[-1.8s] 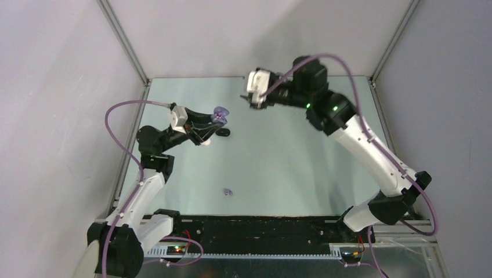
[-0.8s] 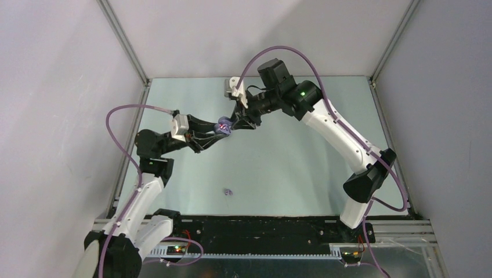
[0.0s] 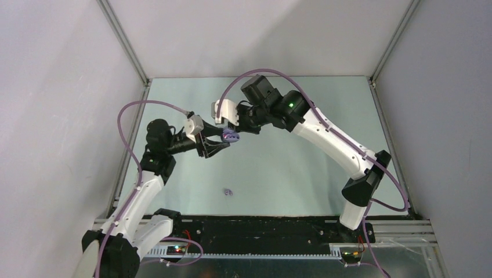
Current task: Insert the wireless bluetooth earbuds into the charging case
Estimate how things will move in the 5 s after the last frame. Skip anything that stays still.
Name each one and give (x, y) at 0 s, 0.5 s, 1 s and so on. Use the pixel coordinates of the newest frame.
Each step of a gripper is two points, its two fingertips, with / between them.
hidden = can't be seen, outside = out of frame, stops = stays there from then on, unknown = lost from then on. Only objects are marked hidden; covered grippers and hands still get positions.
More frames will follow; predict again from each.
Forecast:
purple charging case: (230, 134) (233, 133) (234, 131) (235, 129) (235, 128) (236, 126) (236, 125) (236, 122) stops
robot's left gripper: (226, 131)/(229, 143) (225, 130)/(231, 145) (227, 124)/(232, 135) (232, 127)/(235, 135) (231, 125)/(236, 136) (232, 124)/(236, 134) (234, 125)/(236, 133) (232, 122)/(235, 128) (229, 116)/(235, 124) (233, 119)/(236, 124) (234, 121)/(236, 125)
robot's right gripper: (238, 129)/(238, 127) (240, 126)/(240, 124) (240, 122)/(240, 120) (240, 122)/(240, 120) (242, 123)/(242, 121) (242, 120)/(242, 118) (241, 116)/(241, 115) (242, 114)/(242, 113) (241, 111)/(241, 110) (242, 110)/(242, 110) (243, 114)/(245, 107)

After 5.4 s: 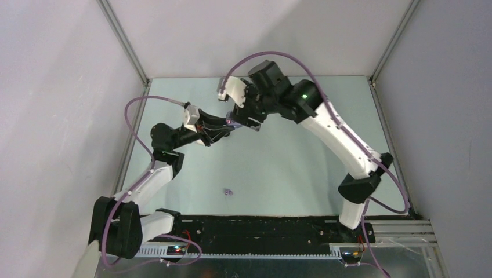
purple charging case: (234, 119) (226, 114) (216, 115) (207, 113) (203, 113) (202, 113) (202, 113) (204, 110) (208, 104) stops
purple earbud: (228, 192) (228, 192) (228, 192) (228, 192) (228, 192) hidden hidden hidden (284, 162) (285, 162) hidden
robot's left gripper: (232, 122)/(234, 126) (224, 119)/(225, 122) (212, 119)/(214, 123) (205, 117)/(207, 120) (202, 118)/(204, 121) (201, 118)/(203, 121) (201, 118)/(203, 120) (202, 115)/(205, 118) (207, 107)/(209, 109) (208, 109)/(211, 111) (207, 111)/(209, 114)
robot's right gripper: (242, 123)/(247, 103) (261, 124)/(267, 108) (245, 163)/(246, 158) (240, 186)/(236, 177) (234, 196)/(226, 187) (229, 194)/(224, 189) (227, 194)/(225, 192) (251, 175)/(251, 172) (274, 161)/(284, 161) (286, 151)/(292, 145) (295, 164)/(291, 160)

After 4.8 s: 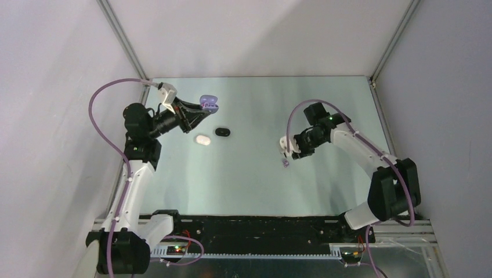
robot's right gripper: (293, 156)/(290, 151) (294, 168)/(290, 164) (290, 168)/(286, 164) (291, 168)/(286, 164) (285, 166)/(281, 163) (279, 163)/(278, 161) (286, 146)/(286, 145) (284, 140)/(287, 138) (295, 163)/(295, 160) (291, 154)/(290, 150) (294, 152)/(293, 148)

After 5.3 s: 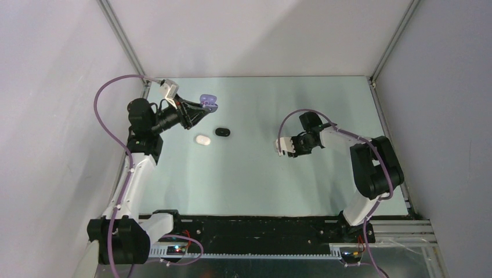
purple charging case: (208, 103) (209, 103) (211, 102) (223, 111) (234, 121) (234, 122) (234, 121) stops
robot's left gripper: (206, 107)/(209, 109) (206, 107)/(209, 109) (208, 107)/(211, 109) (228, 115)/(229, 119) (230, 124)/(230, 128) (231, 129)/(231, 133) (231, 124)/(231, 128) (231, 123)/(231, 127) (232, 121)/(233, 126) (233, 117)/(233, 122) (233, 121)/(234, 126)
robot's right gripper: (295, 153)/(294, 149) (294, 148)/(293, 145) (286, 128)/(286, 128) (258, 112)/(258, 112) (247, 124)/(247, 124) (242, 128)/(242, 128) (241, 129)/(241, 129) (241, 123)/(241, 123) stops

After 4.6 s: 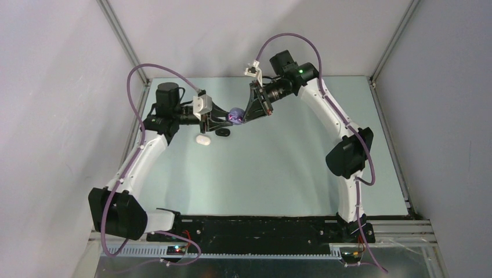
purple charging case: (237, 116) (237, 118) (238, 116) (240, 115) (241, 114) (241, 113) (241, 113) (231, 115) (222, 117) (217, 116) (217, 115)
robot's left gripper: (233, 118)/(233, 123) (234, 121)/(234, 126) (235, 118)/(235, 123) (236, 120)/(236, 125) (237, 115)/(237, 120) (237, 112)/(238, 117) (237, 116)/(238, 120) (226, 117)/(228, 121) (217, 121)/(219, 124) stops
robot's right gripper: (243, 121)/(243, 121) (243, 122)/(243, 122) (244, 122)/(244, 122) (245, 120)/(245, 120) (245, 119)/(245, 119) (247, 111)/(247, 110) (268, 130)/(269, 127) (265, 148)/(265, 146) (257, 144)/(256, 141) (255, 152)/(259, 144) (257, 156)/(261, 146)

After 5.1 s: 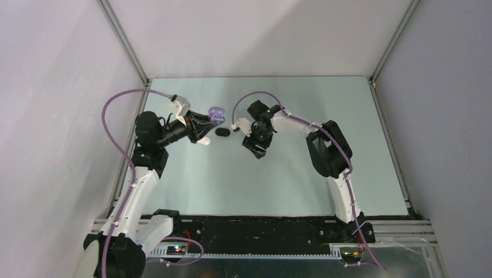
robot's right gripper: (258, 158)/(262, 147) (269, 151)/(274, 141) (257, 155)/(263, 144) (255, 155)/(262, 145) (259, 154)/(264, 145) (267, 154)/(272, 145) (274, 155)/(277, 146) (267, 152)/(267, 147) (265, 157)/(264, 151) (266, 154)/(266, 148) (268, 152)/(267, 146)

